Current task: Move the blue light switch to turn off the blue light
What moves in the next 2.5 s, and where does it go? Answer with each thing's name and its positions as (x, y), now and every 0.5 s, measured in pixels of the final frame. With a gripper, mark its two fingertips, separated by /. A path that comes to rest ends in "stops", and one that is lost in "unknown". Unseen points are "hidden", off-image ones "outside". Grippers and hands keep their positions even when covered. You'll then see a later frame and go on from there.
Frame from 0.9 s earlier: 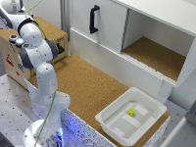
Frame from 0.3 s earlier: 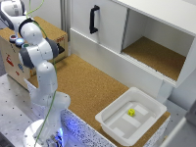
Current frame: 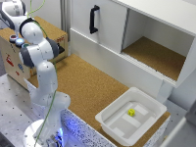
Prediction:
gripper: (17, 32)/(17, 32) (19, 35)/(19, 35) (17, 30)/(17, 30) (26, 25)/(20, 26) (43, 32)/(32, 31) (46, 47)/(37, 43)

